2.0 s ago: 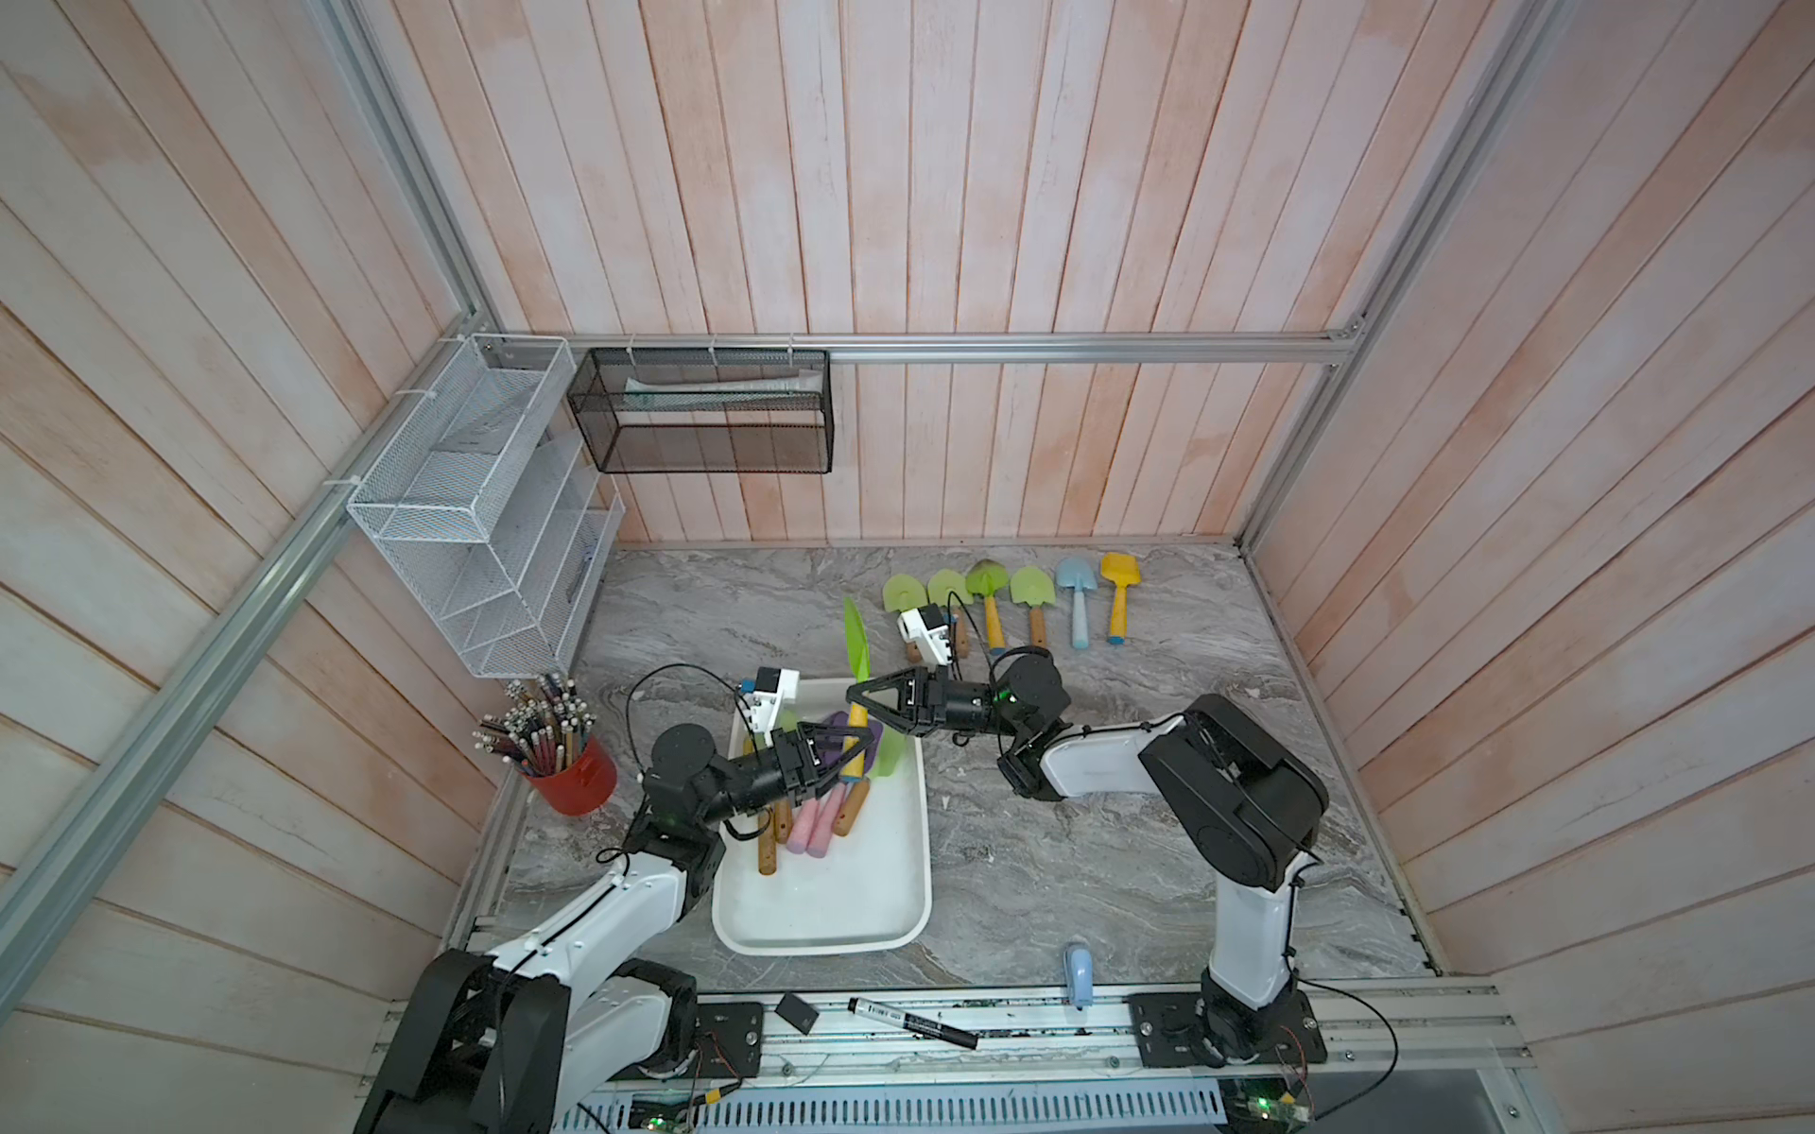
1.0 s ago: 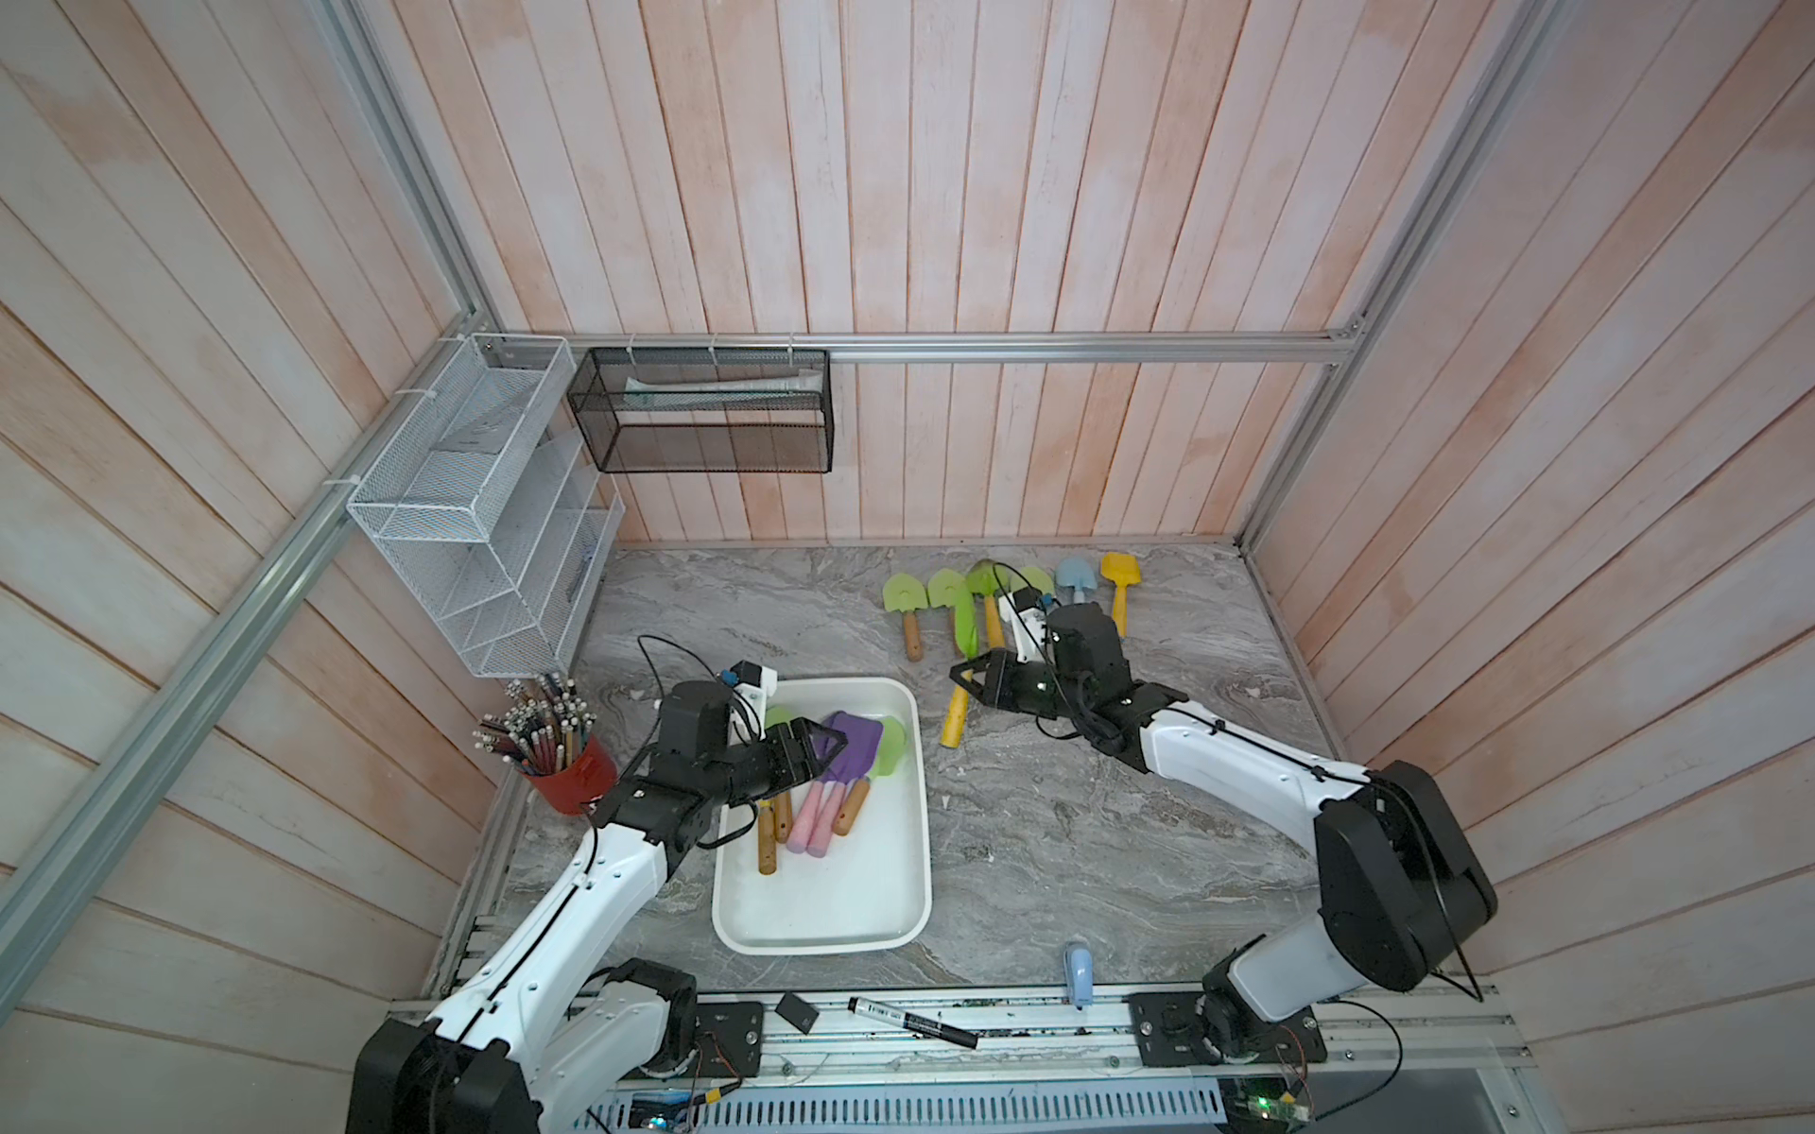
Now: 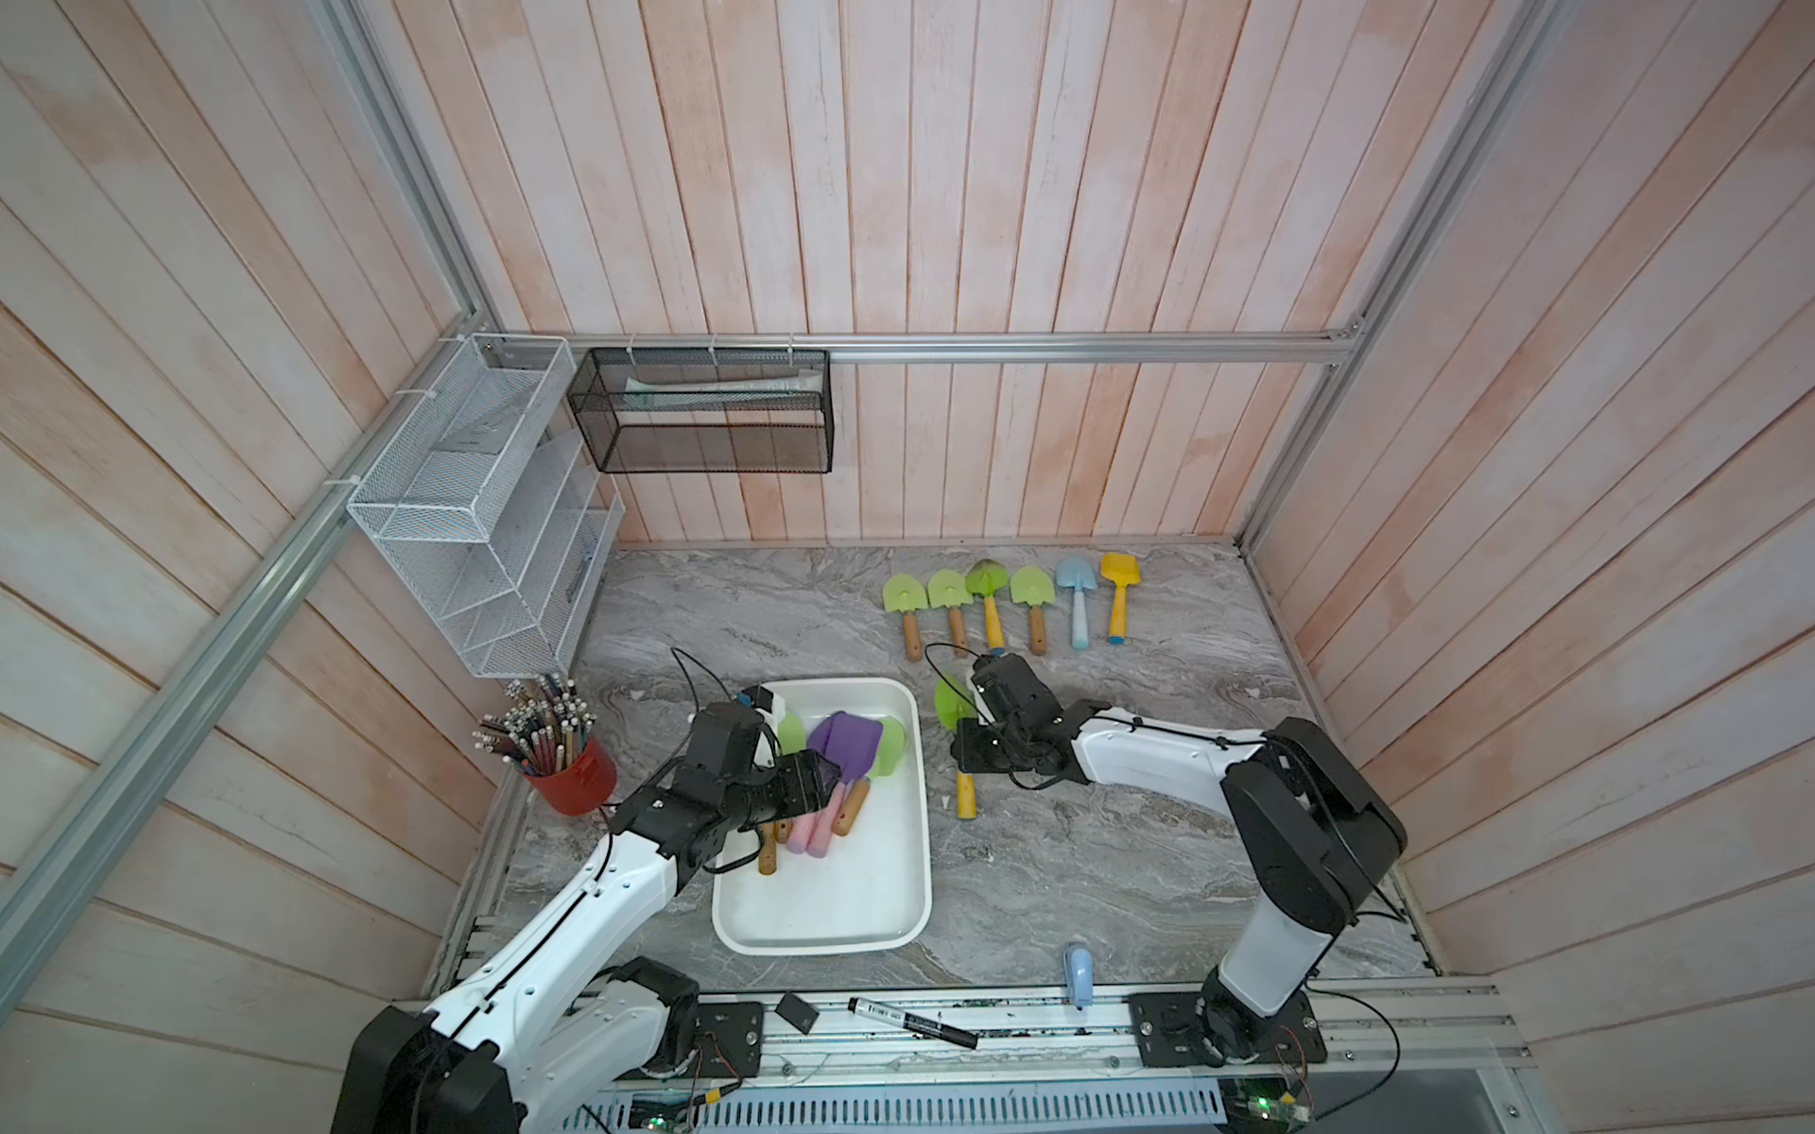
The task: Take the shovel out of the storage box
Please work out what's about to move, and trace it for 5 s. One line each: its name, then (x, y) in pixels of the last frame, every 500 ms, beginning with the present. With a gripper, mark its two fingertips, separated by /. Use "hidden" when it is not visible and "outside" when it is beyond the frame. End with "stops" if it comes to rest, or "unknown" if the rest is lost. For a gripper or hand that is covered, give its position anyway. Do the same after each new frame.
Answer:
square purple shovel with pink handle: (839, 777) (839, 777) (839, 777) (839, 777) (839, 777) (843, 778) (850, 780) (855, 779) (856, 776) (854, 755) (850, 686)
robot's left gripper: (800, 782)/(839, 773) (805, 784)/(845, 776) (807, 786)/(846, 779) (820, 793)/(860, 790) (827, 791)/(854, 791) (825, 810)/(849, 811) (827, 813)/(849, 814) (834, 836)/(858, 839) (834, 842)/(851, 845) (838, 822)/(855, 824) (850, 750)/(864, 746)
robot's right gripper: (953, 750)/(964, 750) (943, 754)/(954, 755) (941, 757)/(957, 757) (950, 736)/(975, 737) (978, 725)/(1003, 726) (987, 738)/(1011, 739) (989, 747)/(1013, 748) (989, 749)/(1013, 750) (989, 748)/(1013, 750) (990, 743)/(1013, 744) (963, 714)/(985, 714)

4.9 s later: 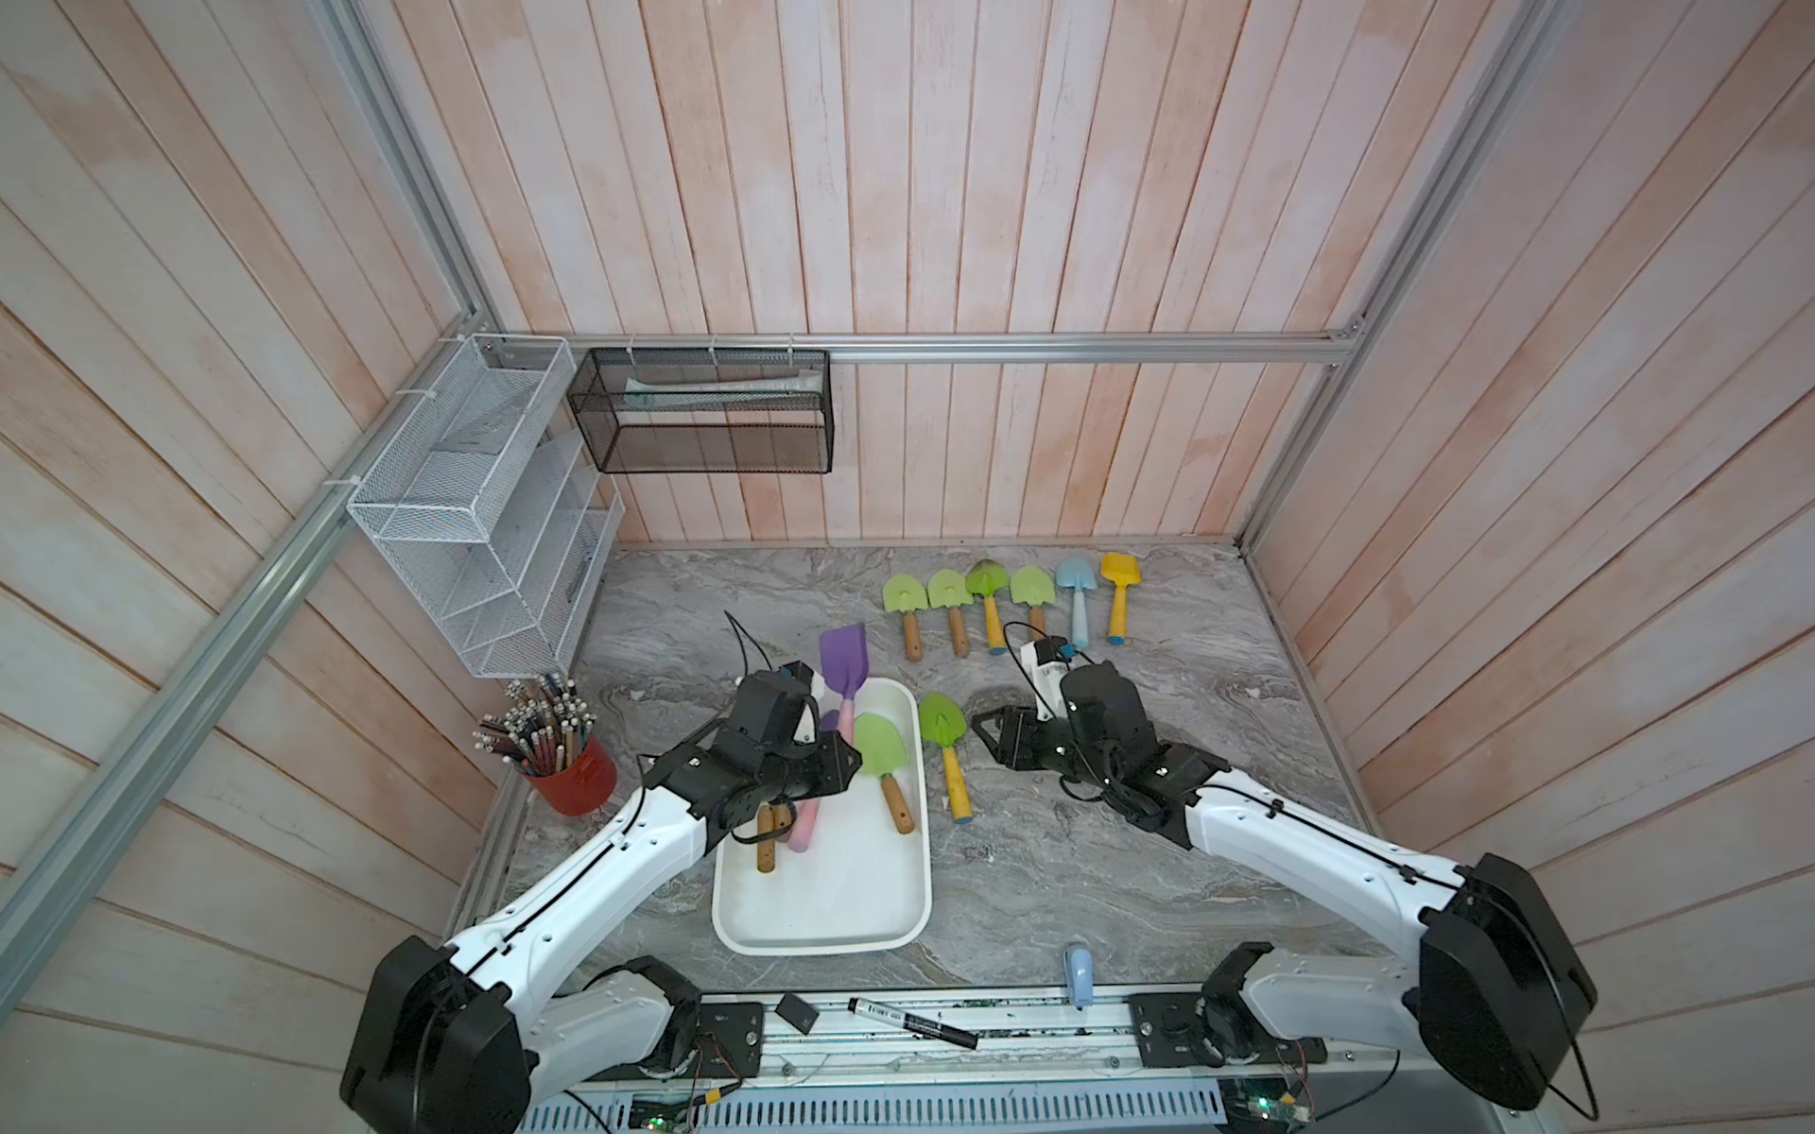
square purple shovel with pink handle: (845, 689) (868, 672) (878, 662) (882, 658) (885, 655) (941, 656) (997, 670) (1014, 720) (1010, 746) stops
robot's left gripper: (844, 763)/(860, 760) (877, 741)/(884, 735) (889, 729)/(892, 724) (894, 727)/(897, 722) (894, 733)/(900, 723) (873, 732)/(892, 721) (855, 759)/(887, 750) (852, 774)/(886, 770) (829, 773)/(863, 770) (810, 776)/(846, 774) (795, 787)/(832, 785)
robot's right gripper: (973, 720)/(996, 721) (927, 699)/(941, 699) (896, 674)/(900, 679) (878, 666)/(878, 670) (878, 662)/(876, 665) (937, 639)/(938, 642) (995, 681)/(1004, 684) (1016, 727)/(1027, 727) (1007, 752)/(1018, 751) (998, 749)/(1009, 749) (993, 744)/(1004, 744)

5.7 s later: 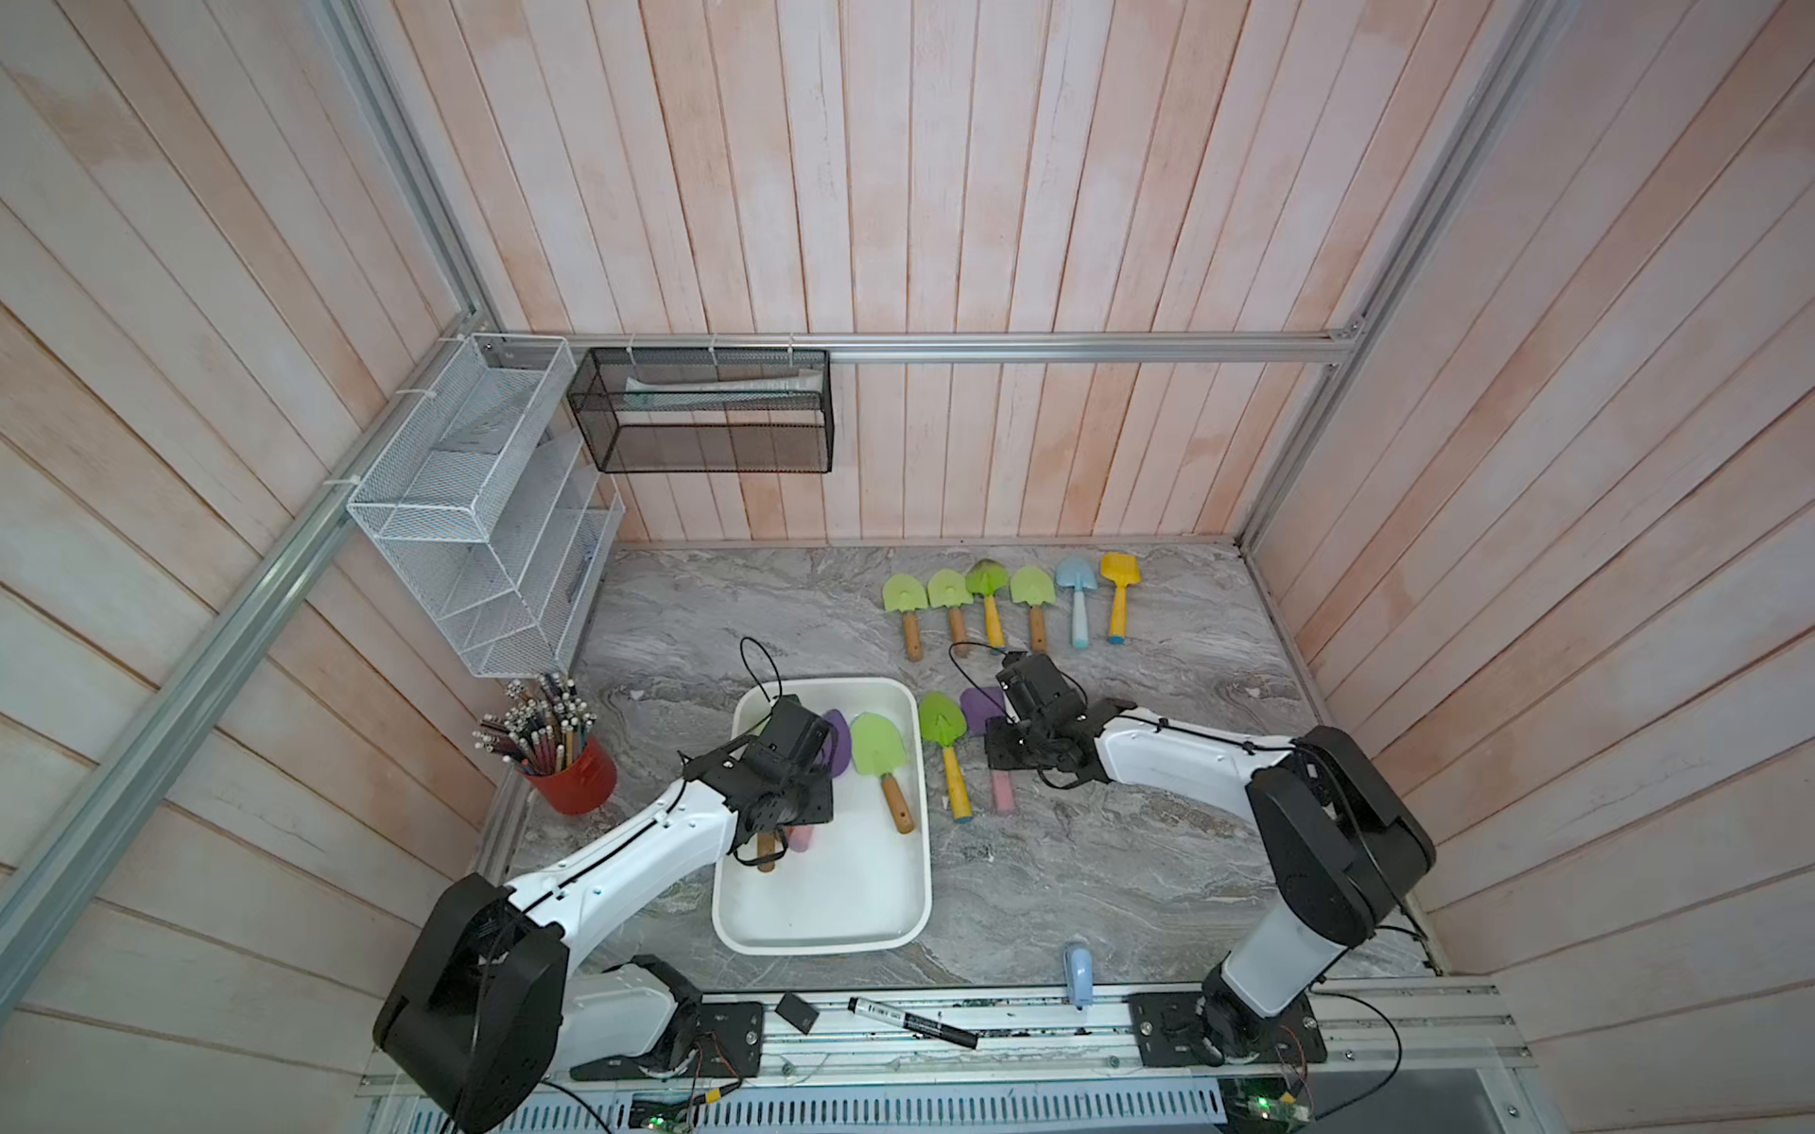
pointed purple shovel with pink handle: (820, 777) (822, 777) (827, 775) (831, 774) (879, 746) (862, 697) (871, 687) (879, 678) (876, 676) (874, 675) (925, 661)
robot's left gripper: (789, 797)/(827, 795) (804, 814)/(837, 815) (814, 830)/(842, 833) (818, 828)/(835, 829) (866, 810)/(883, 810) (866, 764)/(876, 759) (880, 748)/(884, 743) (887, 737)/(889, 732) (887, 735)/(889, 731) (888, 739)/(891, 734) (873, 738)/(886, 728)
robot's right gripper: (987, 744)/(1005, 743) (1011, 711)/(1033, 711) (1016, 731)/(1038, 732) (1015, 736)/(1037, 737) (1012, 724)/(1034, 726) (963, 701)/(983, 702) (908, 699)/(916, 699) (880, 687)/(882, 690) (869, 678)/(869, 681) (866, 679)/(865, 682) (912, 669)/(913, 672)

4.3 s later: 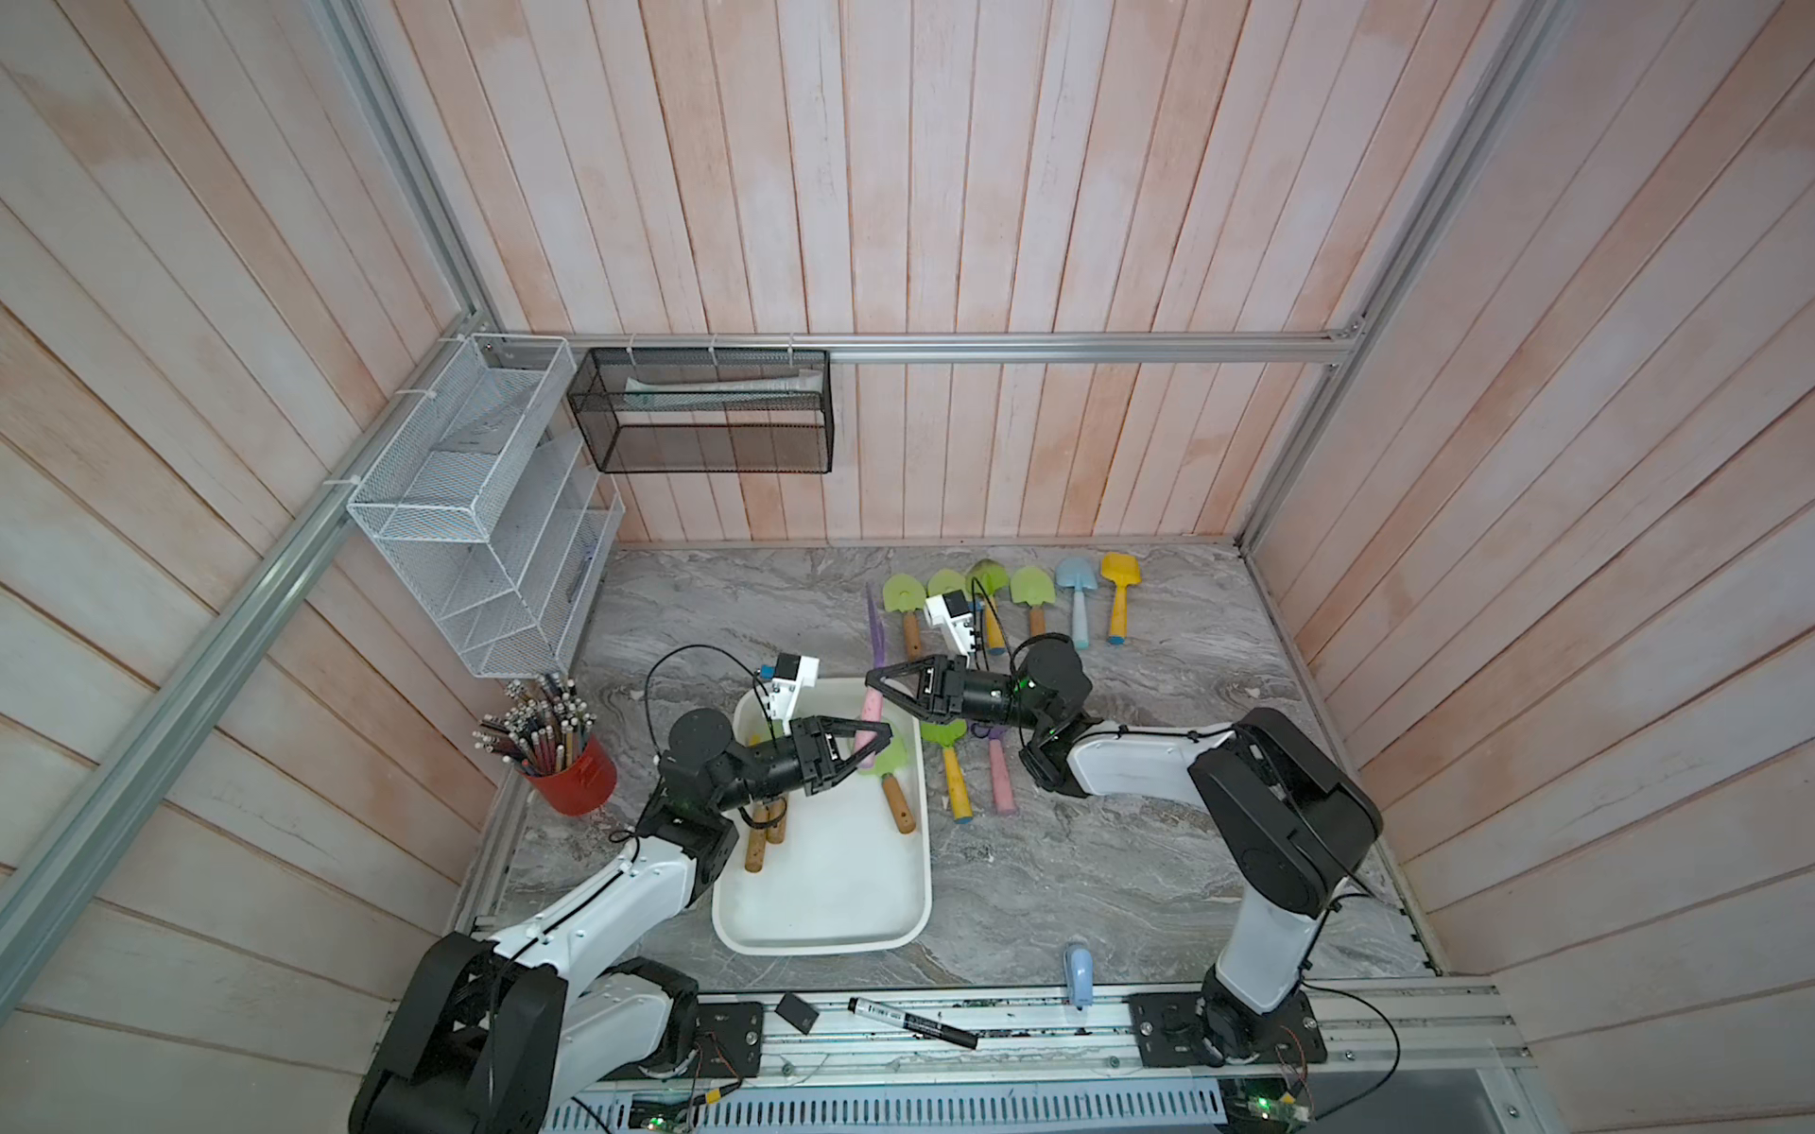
pointed purple shovel with pink handle: (874, 675) (885, 672) (969, 665) (1032, 698) (1050, 722) (1052, 739) (1047, 745) stops
robot's left gripper: (888, 737)/(890, 732) (881, 751)/(890, 739) (858, 749)/(883, 738) (862, 785)/(897, 780) (863, 798)/(900, 797) (872, 800)/(910, 803) (854, 806)/(892, 812) (838, 815)/(876, 822) (835, 825)/(874, 835) (844, 820)/(871, 827) (853, 817)/(867, 822)
robot's right gripper: (867, 678)/(866, 682) (875, 678)/(875, 681) (970, 655)/(975, 658) (1036, 709)/(1046, 711) (1053, 727)/(1064, 728) (1049, 743)/(1060, 744) (1044, 746)/(1054, 747) (1036, 737)/(1050, 738) (1038, 726)/(1059, 728) stops

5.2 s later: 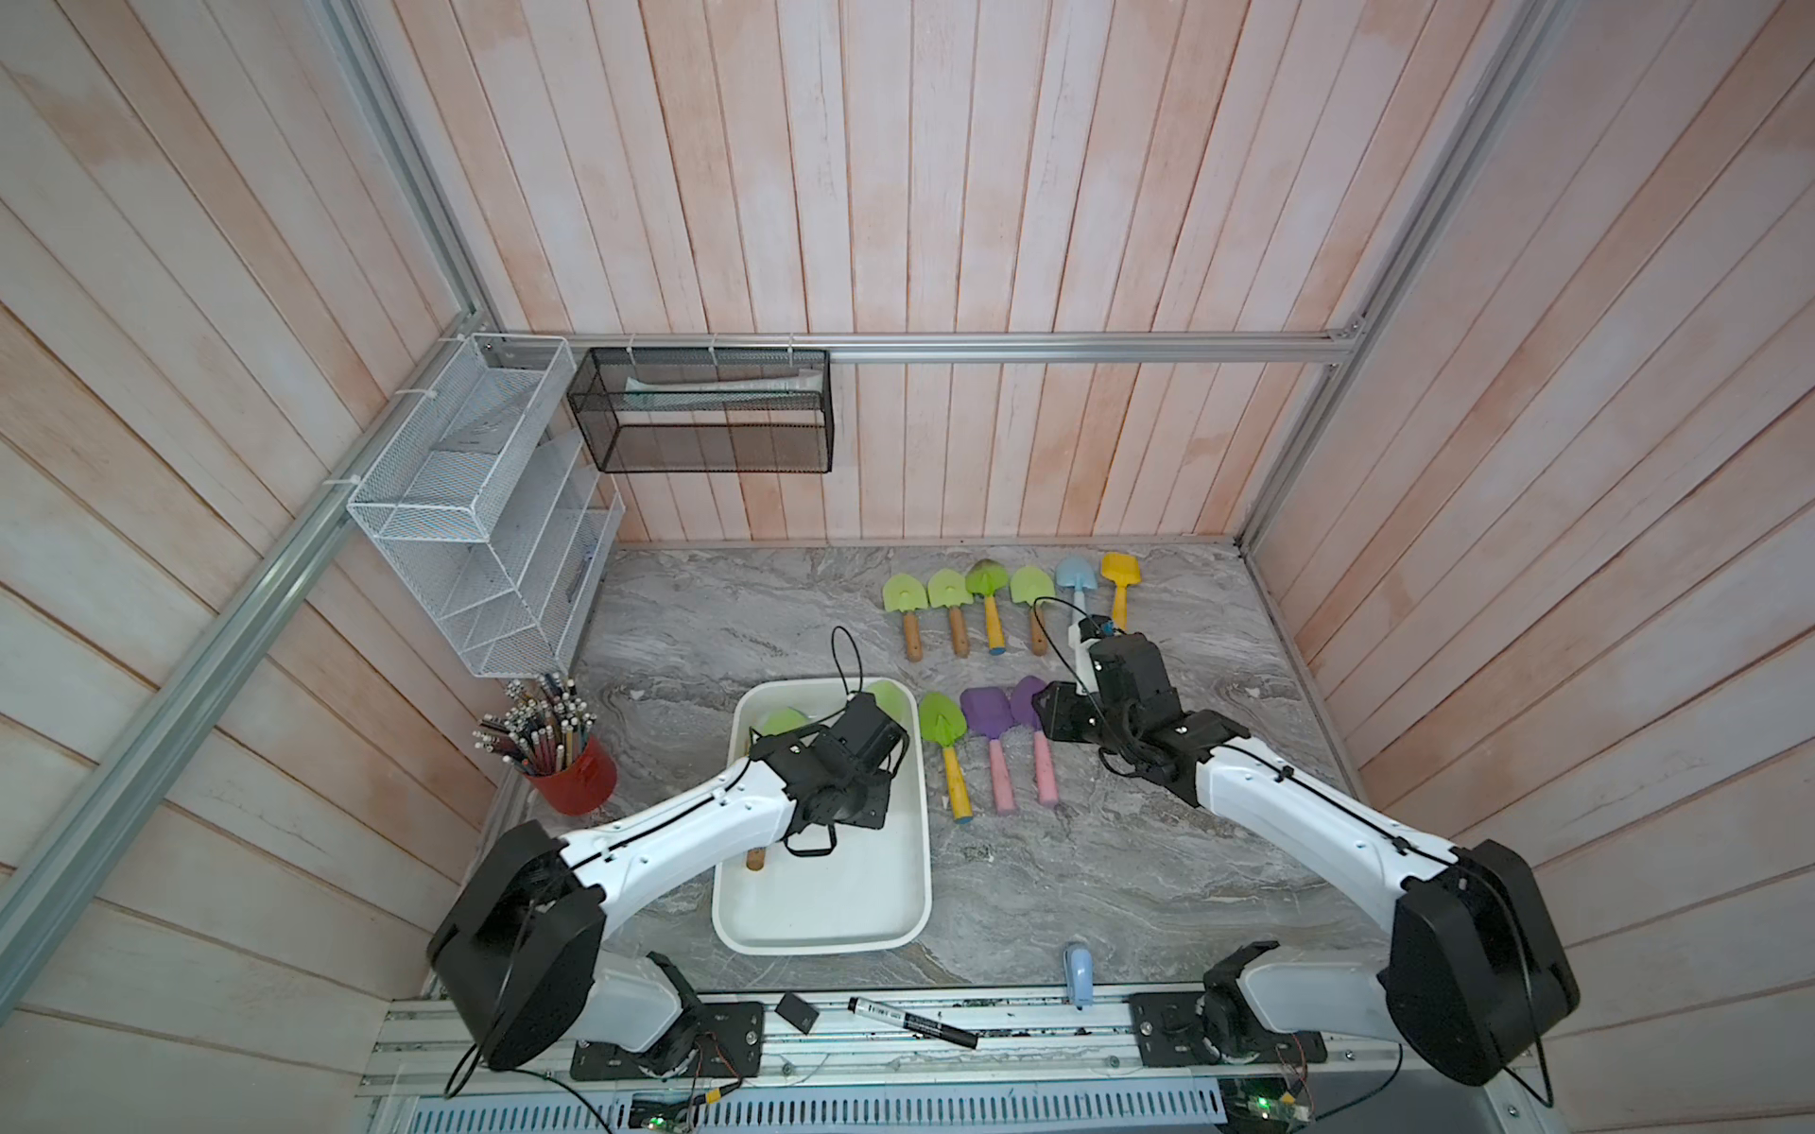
light green shovel with wooden handle: (879, 743) (842, 692) (865, 683) (882, 679) (889, 675) (929, 661) (1021, 658) (1063, 697) (1090, 726) stops
robot's left gripper: (853, 794)/(868, 797) (842, 748)/(854, 745) (869, 740)/(874, 735) (882, 733)/(886, 729) (895, 731)/(899, 728) (871, 735)/(883, 728) (814, 755)/(841, 746) (774, 769)/(806, 761) (765, 782)/(797, 773) (765, 794)/(798, 786) (768, 803)/(801, 796)
robot's right gripper: (1034, 699)/(1055, 701) (984, 673)/(1003, 673) (913, 693)/(924, 692) (882, 691)/(889, 693) (877, 685)/(878, 688) (908, 675)/(910, 679) (1006, 673)/(1015, 677) (1074, 718)/(1089, 720) (1087, 739)/(1102, 740) stops

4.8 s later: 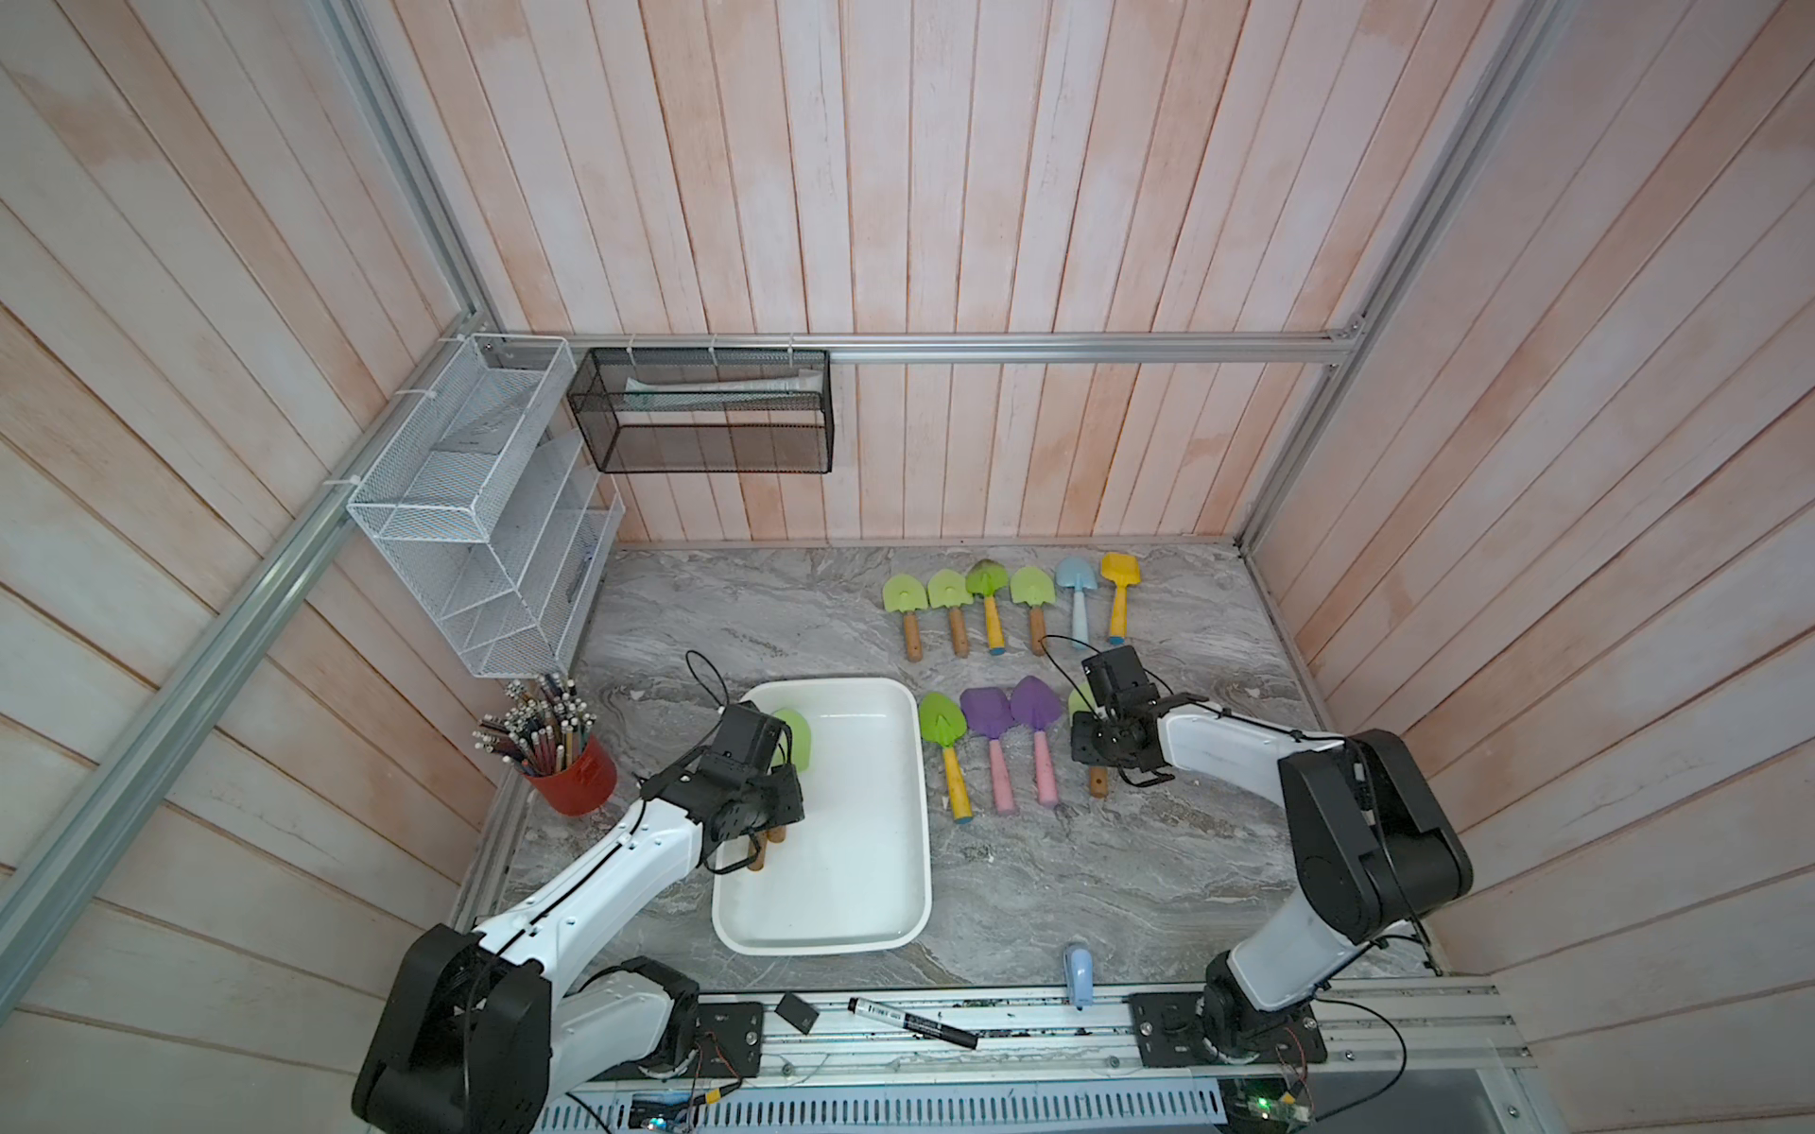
light green shovel with wooden handle: (780, 768) (780, 768) (793, 781) (801, 778) (821, 752) (839, 721) (843, 714) (851, 705) (855, 699) stops
robot's left gripper: (767, 802)/(800, 795) (771, 811)/(802, 804) (782, 823)/(807, 821) (794, 819)/(809, 817) (821, 796)/(835, 794) (843, 764)/(852, 758) (855, 748)/(860, 742) (863, 736)/(865, 731) (865, 733)/(867, 728) (866, 731)/(868, 727) (852, 742)/(865, 731)
robot's right gripper: (1087, 744)/(1104, 746) (1091, 715)/(1117, 720) (1093, 709)/(1120, 715) (1089, 709)/(1115, 715) (1046, 689)/(1073, 692) (958, 692)/(974, 694) (904, 707)/(911, 709) (876, 701)/(878, 704) (857, 704)/(856, 707) (848, 706)/(847, 709) (886, 694)/(886, 698)

